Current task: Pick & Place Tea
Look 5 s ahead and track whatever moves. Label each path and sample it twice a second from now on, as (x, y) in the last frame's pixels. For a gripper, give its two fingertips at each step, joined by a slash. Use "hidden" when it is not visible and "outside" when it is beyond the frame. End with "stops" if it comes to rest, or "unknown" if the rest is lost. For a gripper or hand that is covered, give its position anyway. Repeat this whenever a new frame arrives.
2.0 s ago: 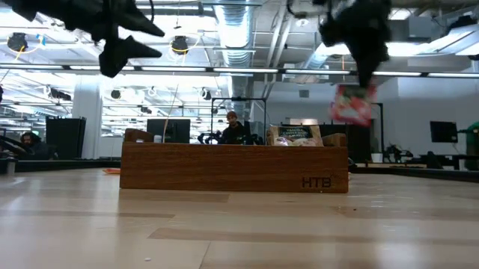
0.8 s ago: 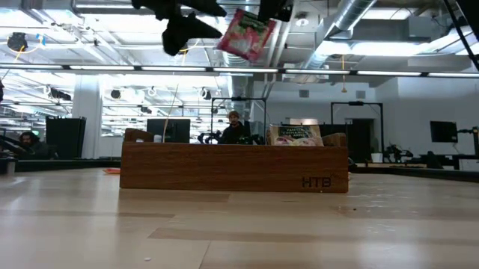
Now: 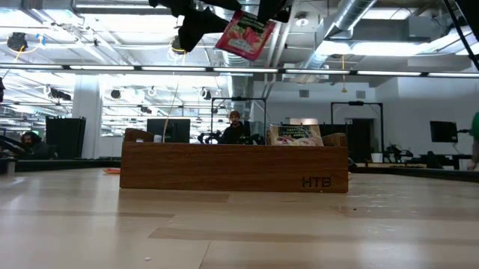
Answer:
red strawberry tea packet: (245, 35) (242, 32) (241, 29) (240, 32) (240, 37) (245, 43) (256, 57) (248, 72) (239, 82) (236, 106) (236, 125)
robot's left gripper: (239, 28)/(242, 10) (240, 25)/(242, 7) (241, 17)/(241, 17) (240, 19)/(240, 19) (240, 20)/(240, 20) (239, 29)/(239, 29) (256, 37)/(256, 37) (236, 59)/(236, 59) (218, 62)/(218, 62) (229, 76)/(229, 76) (224, 98)/(224, 98)
robot's right gripper: (263, 23)/(263, 23) (260, 21)/(260, 21) (258, 21)/(258, 21) (257, 21)/(257, 21) (261, 19)/(261, 26) (299, 5)/(296, 10) outside outside/(363, 1) outside outside outside

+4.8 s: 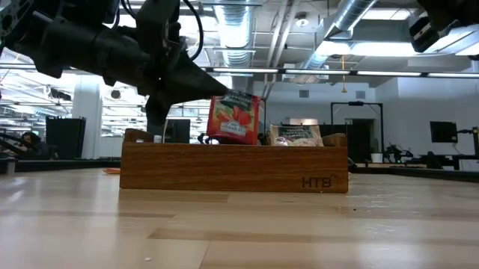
red strawberry tea packet: (234, 117) (239, 137) (237, 143) (236, 149) (235, 151) stops
robot's left gripper: (225, 92)/(225, 92) (230, 111)/(230, 111) (228, 121)/(228, 121) (228, 124)/(228, 124) (227, 129)/(229, 126) (228, 122)/(233, 112) (231, 75)/(236, 67) (246, 102)/(251, 98) (220, 129)/(223, 126) (171, 143)/(181, 139) (167, 154)/(178, 153)

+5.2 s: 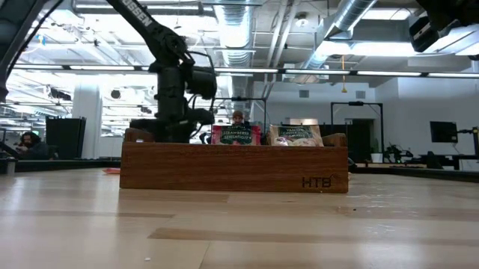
robot's left gripper: (166, 162)/(177, 161) (167, 166)/(178, 166) (167, 166)/(178, 166) (165, 166)/(176, 166) (164, 174)/(174, 175) (164, 175)/(170, 175) (163, 174)/(168, 175) (164, 170)/(166, 171) (163, 169)/(164, 169) (169, 147)/(170, 147) (173, 135)/(173, 135)

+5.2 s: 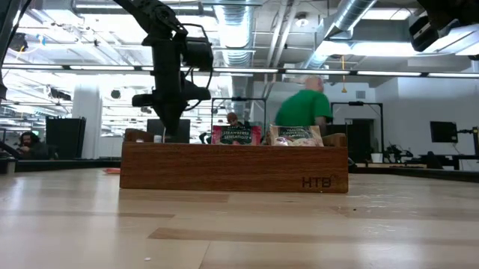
robot's left gripper: (173, 135)/(173, 135) (165, 135)/(165, 135) (149, 148)/(153, 148) (159, 143)/(165, 149) (145, 154)/(148, 161) (148, 154)/(145, 166) (159, 159)/(154, 169) (155, 166)/(151, 177) (157, 165)/(152, 176) stops

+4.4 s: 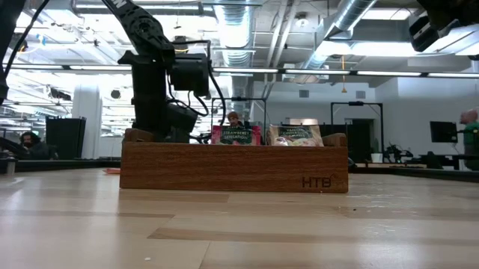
red strawberry tea packet: hidden hidden hidden hidden hidden hidden hidden (185, 113) (199, 68) (219, 27) (227, 58)
robot's left gripper: (156, 166)/(152, 177) (158, 165)/(154, 176) (157, 162)/(155, 173) (153, 169)/(151, 176) (152, 176)/(152, 176) (158, 160)/(158, 160) (167, 146)/(167, 146) (181, 104)/(181, 104) (198, 46)/(198, 46) (213, 8)/(213, 8) (222, 35)/(222, 35)

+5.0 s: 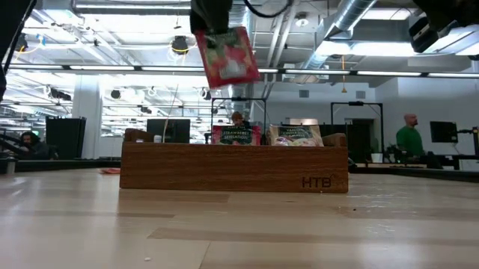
red strawberry tea packet: (227, 58) (232, 74) (237, 90) (236, 105) (234, 120) (231, 134) (232, 142) (235, 150) (237, 153) (238, 155) (238, 159)
robot's left gripper: (222, 35)/(222, 35) (231, 63)/(231, 63) (234, 68)/(234, 68) (232, 85)/(232, 85) (230, 92)/(230, 92) (223, 110)/(223, 110) (227, 112)/(227, 112) (228, 126)/(228, 126) (237, 126)/(237, 126) (238, 128)/(237, 125) (227, 94)/(228, 84)

